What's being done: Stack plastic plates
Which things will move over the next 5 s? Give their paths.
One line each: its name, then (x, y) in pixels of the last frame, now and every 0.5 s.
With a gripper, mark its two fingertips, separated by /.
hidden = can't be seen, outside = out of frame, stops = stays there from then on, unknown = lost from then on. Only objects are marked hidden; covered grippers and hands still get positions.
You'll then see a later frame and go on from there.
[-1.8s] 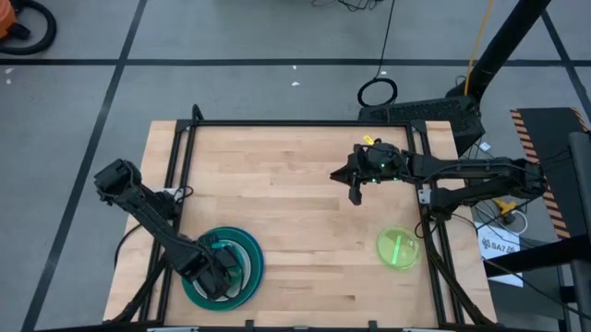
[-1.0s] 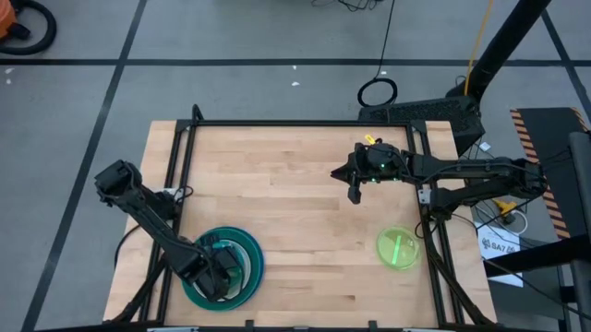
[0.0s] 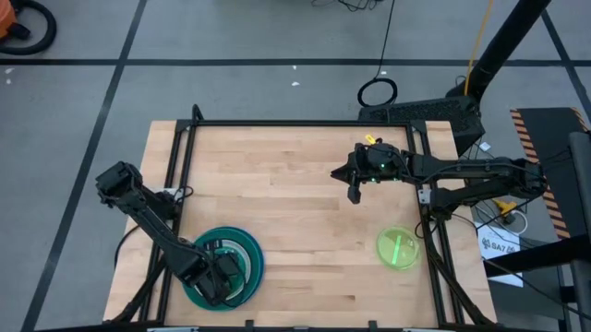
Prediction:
robot's left gripper: (225, 269)/(226, 277) (236, 245)/(235, 253) (245, 230)/(244, 239) (266, 230)/(263, 238) (265, 191)/(264, 201) (261, 185)/(261, 194) stops
robot's right gripper: (330, 174)/(331, 172) (330, 175)/(330, 173) (327, 193)/(327, 191) (331, 220)/(331, 218) (333, 241)/(333, 239) (373, 246)/(373, 246) (374, 249)/(380, 246) (370, 249)/(377, 244) stops

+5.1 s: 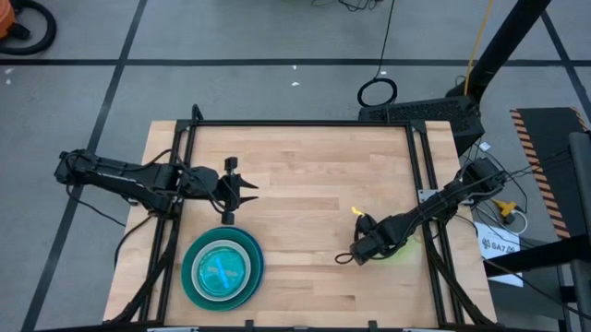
translucent green plate: (393, 243) (379, 235) (374, 235) (359, 234) (329, 234) (288, 236) (240, 245) (224, 258) (223, 267) stops
robot's left gripper: (259, 187)/(258, 196) (259, 187)/(258, 196) (259, 187)/(258, 196) (252, 184)/(251, 193) (229, 178)/(229, 188) (219, 188)/(217, 197) (216, 200)/(213, 210) (208, 217)/(203, 227) (204, 224)/(199, 233) stops
robot's right gripper: (369, 248)/(372, 246) (361, 251)/(362, 250) (359, 252)/(359, 252) (345, 251)/(345, 251) (325, 244)/(325, 244) (287, 250)/(287, 250) (256, 260)/(256, 260) (242, 275)/(242, 275) (245, 277)/(245, 277) (248, 277)/(248, 277) (247, 273)/(247, 273)

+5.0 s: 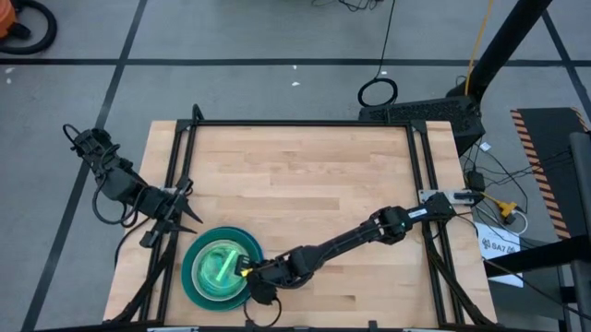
robot's left gripper: (203, 225)/(198, 234) (204, 223)/(199, 233) (204, 223)/(199, 233) (204, 223)/(199, 233) (204, 223)/(199, 233) (206, 223)/(201, 233) (237, 227)/(234, 237) (246, 214)/(244, 224) (256, 217)/(255, 227) (269, 177)/(270, 186) (243, 173)/(244, 182)
robot's right gripper: (247, 273)/(247, 273) (247, 271)/(245, 269) (242, 267)/(237, 263) (242, 250)/(240, 246) (241, 248)/(239, 245) (247, 249)/(245, 245) (274, 240)/(273, 238) (305, 224)/(305, 224) (318, 213)/(318, 213) (350, 192)/(350, 192) (368, 190)/(368, 190)

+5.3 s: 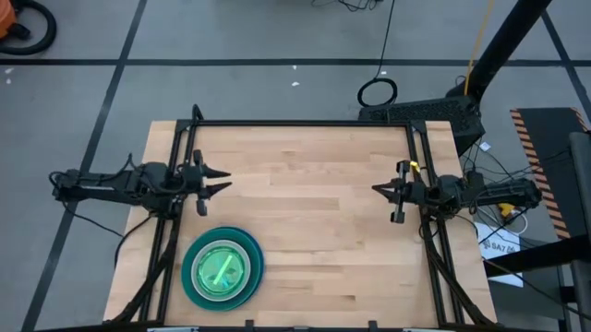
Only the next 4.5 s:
robot's left gripper: (232, 174)/(233, 183) (217, 173)/(217, 181) (229, 180)/(230, 188) (228, 174)/(230, 182) stops

